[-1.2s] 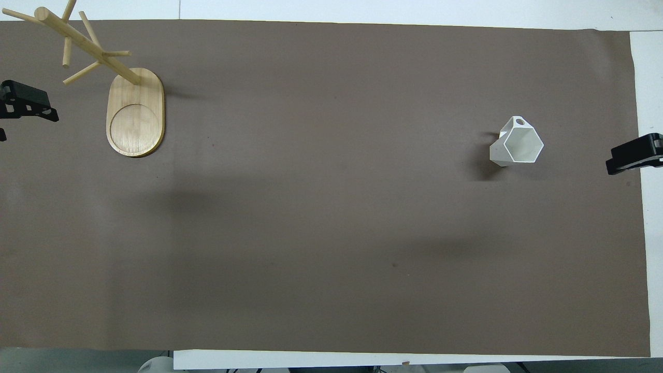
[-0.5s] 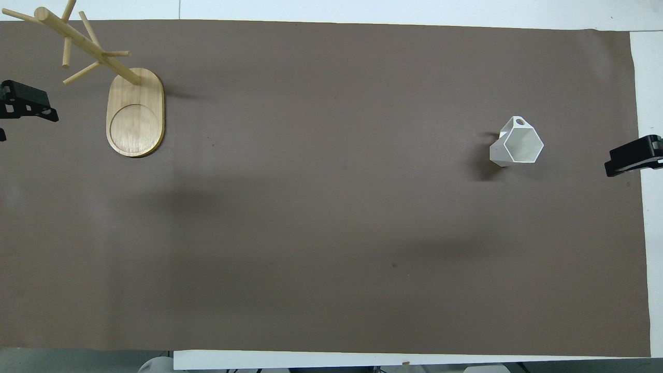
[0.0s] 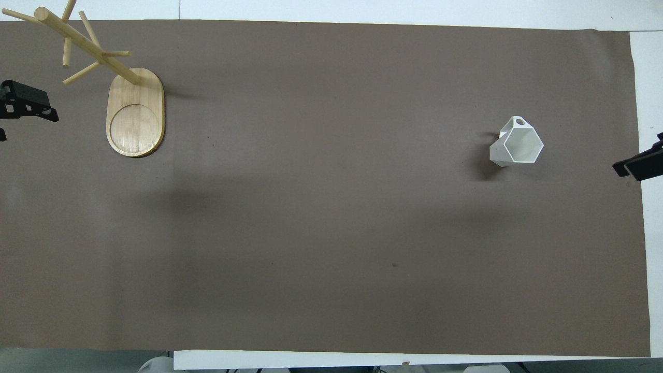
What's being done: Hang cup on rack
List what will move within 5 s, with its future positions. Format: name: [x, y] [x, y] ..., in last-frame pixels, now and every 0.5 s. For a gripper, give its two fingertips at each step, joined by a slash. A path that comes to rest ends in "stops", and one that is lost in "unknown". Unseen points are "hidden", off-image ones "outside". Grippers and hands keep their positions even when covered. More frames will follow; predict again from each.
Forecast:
white hexagonal cup: [517, 142] [517, 142] [517, 142] [517, 142] [517, 142] [513, 144] [508, 145] [482, 134] [408, 109] [348, 109] [345, 109]
robot's left gripper: [49, 115]/[0, 134] [49, 115]/[0, 134] [50, 108]/[1, 127] [54, 106]/[5, 124] [52, 100]/[2, 117] [53, 100]/[4, 117] [60, 101]/[10, 116] [111, 100]/[61, 111] [248, 100]/[202, 122] [328, 105]/[287, 128] [332, 108]/[306, 123]
robot's right gripper: outside/[621, 168] [633, 115]/[626, 155] [569, 130]/[571, 168] [538, 128]/[539, 165] [516, 134]/[519, 171] [502, 137]/[505, 173] [493, 138]/[497, 174] [472, 133]/[477, 163] [378, 101]/[380, 134] [334, 104]/[334, 137] [333, 103]/[333, 135]

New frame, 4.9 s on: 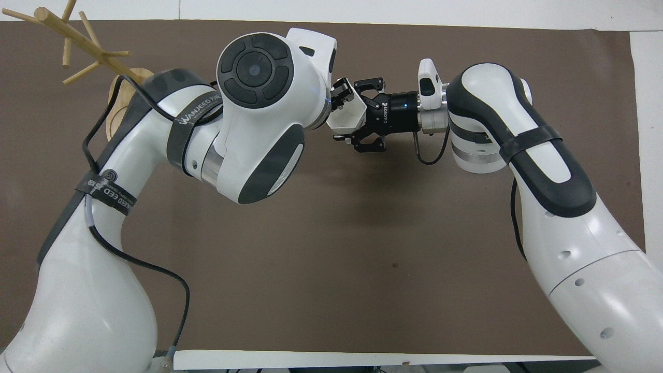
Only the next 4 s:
white hexagonal cup: [345, 109] [344, 109] [335, 105] [256, 72] [178, 65] [155, 81] [147, 76] [138, 72] [132, 69]
robot's left gripper: [336, 103]/[300, 124] [323, 115]/[320, 117] [319, 112]/[317, 113] [243, 86]/[242, 88] [154, 90]/[153, 92] [134, 97]/[132, 98] [133, 89]/[132, 91] [121, 82]/[120, 84] [107, 93]/[94, 109]
robot's right gripper: [333, 103]/[333, 135] [333, 103]/[333, 135] [335, 97]/[334, 135] [371, 97]/[373, 137] [487, 101]/[482, 139] [591, 110]/[563, 146] outside/[607, 161] stops

